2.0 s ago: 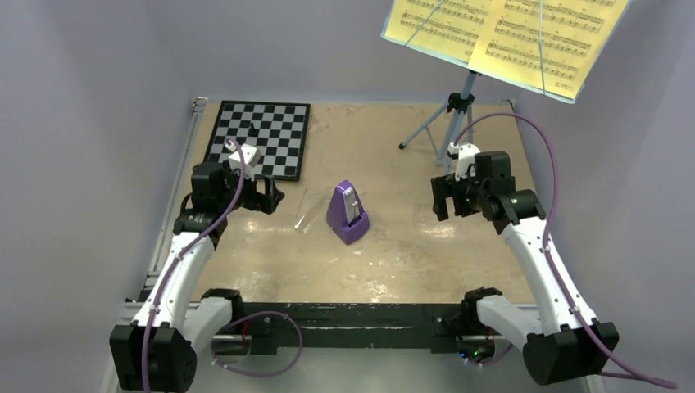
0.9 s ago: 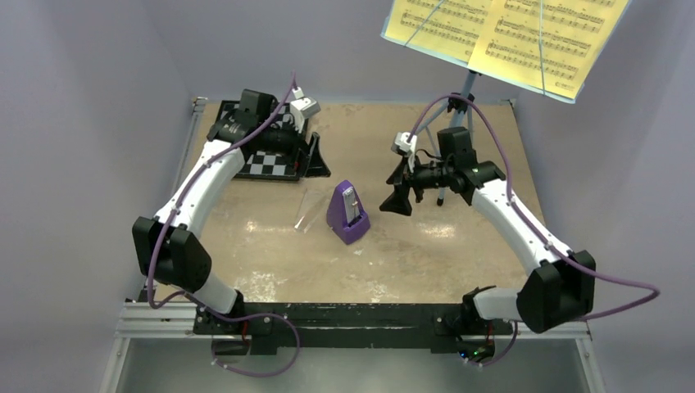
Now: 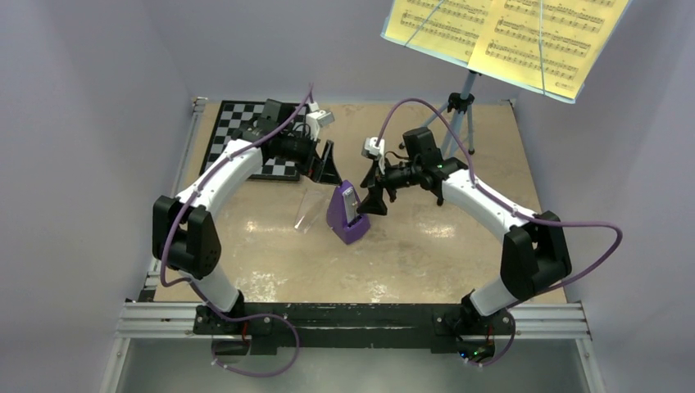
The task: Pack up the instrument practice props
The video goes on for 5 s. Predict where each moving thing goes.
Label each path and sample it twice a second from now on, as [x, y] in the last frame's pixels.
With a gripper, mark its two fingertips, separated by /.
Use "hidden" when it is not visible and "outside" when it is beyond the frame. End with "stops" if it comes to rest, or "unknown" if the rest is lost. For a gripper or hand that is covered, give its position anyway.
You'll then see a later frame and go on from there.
robot's left gripper: [328, 173]/[342, 183] [330, 175]/[344, 185] [330, 176]/[344, 186] [332, 180]/[344, 190] [333, 180]/[344, 191] [330, 197]/[341, 208] [324, 193]/[336, 210] [336, 152]/[337, 182] [348, 166]/[339, 195] [346, 183]/[340, 198] [346, 183]/[340, 197]

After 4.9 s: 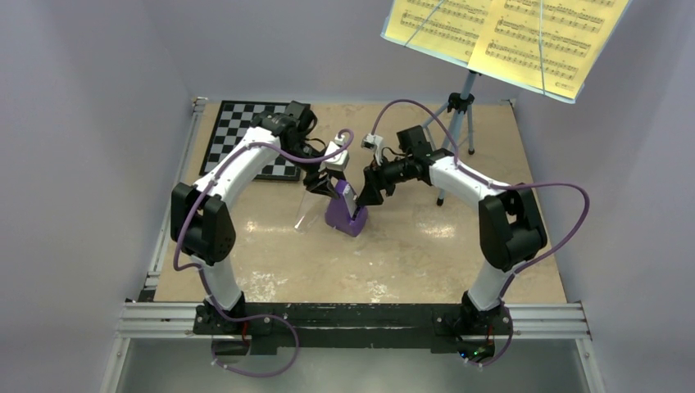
robot's left gripper: [346, 183]/[340, 197] [346, 183]/[340, 197] [346, 182]/[340, 197] [345, 182]/[339, 196] [345, 181]/[339, 195] [345, 181]/[339, 195] [345, 181]/[339, 195] [346, 181]/[340, 195] [345, 172]/[336, 202] [309, 162]/[315, 196] [271, 189]/[297, 201]
robot's right gripper: [356, 205]/[363, 194] [357, 209]/[361, 197] [352, 203]/[359, 195] [351, 201]/[360, 196] [352, 199]/[360, 196] [352, 198]/[360, 195] [349, 203]/[357, 197] [351, 203]/[358, 192] [357, 202]/[364, 189] [370, 202]/[380, 186] [392, 203]/[409, 183]

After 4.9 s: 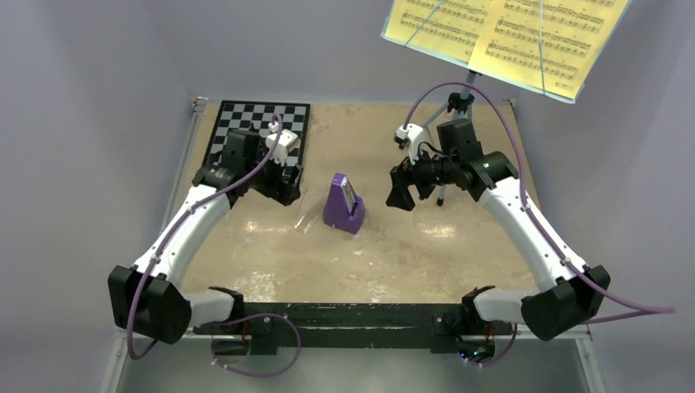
clear plastic metronome cover: [311, 211] [311, 211] [311, 211] [311, 211] [310, 199] [308, 189] [318, 225] [347, 253] [362, 255] stops
robot's left gripper: [274, 179]/[299, 195] [279, 199]/[303, 209] [289, 213]/[311, 222] [294, 216]/[312, 224] [295, 215]/[308, 221] [284, 192]/[292, 206] [296, 204]/[296, 223] [338, 244]/[336, 259] [348, 235]/[346, 263] [273, 178]/[295, 204] [232, 180]/[264, 196]
robot's right gripper: [387, 203]/[403, 183] [401, 202]/[420, 181] [404, 203]/[424, 182] [407, 201]/[427, 181] [406, 200]/[425, 181] [388, 202]/[392, 168] [381, 210]/[385, 179] [419, 232]/[431, 203] [425, 247]/[435, 217] [390, 259]/[384, 229] [361, 267]/[356, 238]

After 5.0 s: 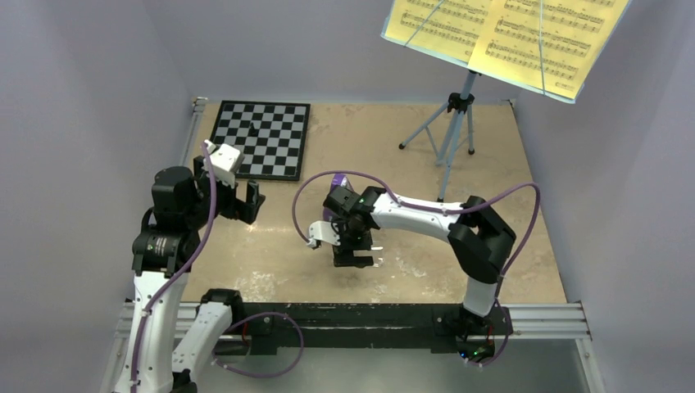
clear plastic metronome cover: [363, 254] [363, 254] [365, 255] [377, 190] [365, 163] [350, 179] [347, 188] [347, 190] stops
robot's left gripper: [232, 180]/[264, 196] [231, 179]/[264, 195] [232, 178]/[264, 194] [251, 173]/[278, 192] [287, 169]/[302, 195] [288, 164]/[304, 188] [294, 162]/[309, 186] [299, 160]/[314, 182] [301, 158]/[315, 181] [300, 164]/[314, 187] [301, 165]/[315, 188]
robot's right gripper: [361, 267]/[356, 238] [359, 266]/[353, 242] [359, 264]/[354, 245] [376, 200]/[381, 180] [356, 167]/[364, 148] [339, 187]/[345, 168] [340, 195]/[346, 176] [341, 192]/[348, 175] [341, 197]/[348, 178] stops

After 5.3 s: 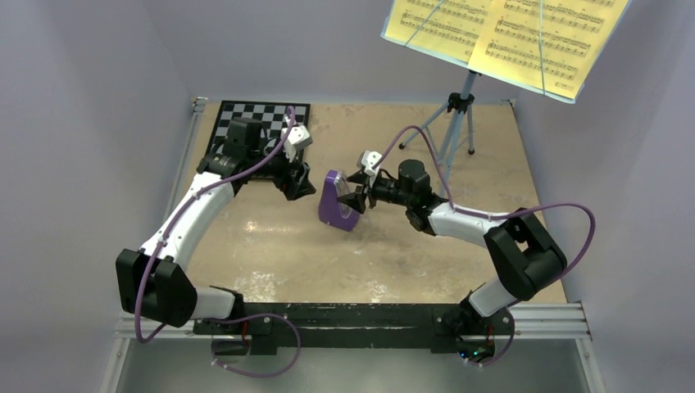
purple metronome: [338, 202] [338, 202] [337, 203] [333, 204] [330, 204] [330, 203] [329, 202] [326, 199] [323, 196] stops
clear plastic metronome cover: [343, 193] [343, 194] [343, 196] [340, 196] [337, 196] [337, 196] [335, 195] [331, 193] [327, 190] stops
robot's left gripper: [302, 168]/[315, 190] [303, 170]/[316, 192] [303, 170]/[316, 192] [304, 172]/[319, 193] [310, 170]/[329, 184] [305, 165]/[326, 178] [302, 167]/[322, 179] [299, 171]/[319, 182] [295, 171]/[315, 182] [295, 167]/[316, 178] [301, 168]/[325, 177]
robot's right gripper: [338, 199]/[345, 181] [339, 199]/[346, 181] [340, 204]/[347, 186] [334, 202]/[340, 184] [331, 203]/[337, 184] [333, 202]/[341, 184] [331, 197]/[340, 181] [325, 197]/[335, 181] [320, 195]/[330, 178] stops

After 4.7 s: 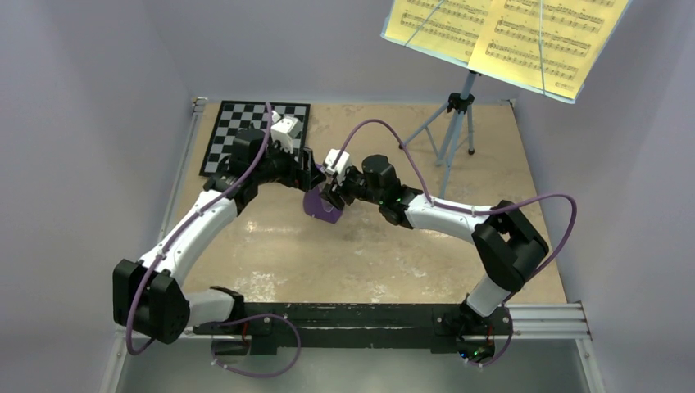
purple metronome: [323, 194] [323, 193] [323, 193] [323, 193] [323, 193] [323, 193] [323, 193] [323, 193] [323, 193] [319, 196] [277, 188]
clear plastic metronome cover: [327, 189] [327, 188] [327, 188] [327, 188] [327, 188] [327, 188] [327, 188] [327, 188] [327, 188] [321, 190] [280, 181]
robot's left gripper: [302, 167]/[325, 177] [304, 166]/[326, 173] [311, 166]/[323, 171] [313, 165]/[324, 171] [306, 165]/[330, 177] [266, 122]/[296, 135] [248, 126]/[280, 143] [291, 158]/[315, 177] [311, 162]/[333, 177] [313, 171]/[326, 180] [266, 166]/[282, 174]
robot's right gripper: [321, 196]/[330, 178] [320, 194]/[329, 177] [319, 196]/[330, 175] [357, 215]/[372, 187] [360, 225]/[375, 200] [361, 213]/[377, 187] [378, 184]/[400, 160] [407, 203]/[432, 176] [414, 205]/[440, 180] stops

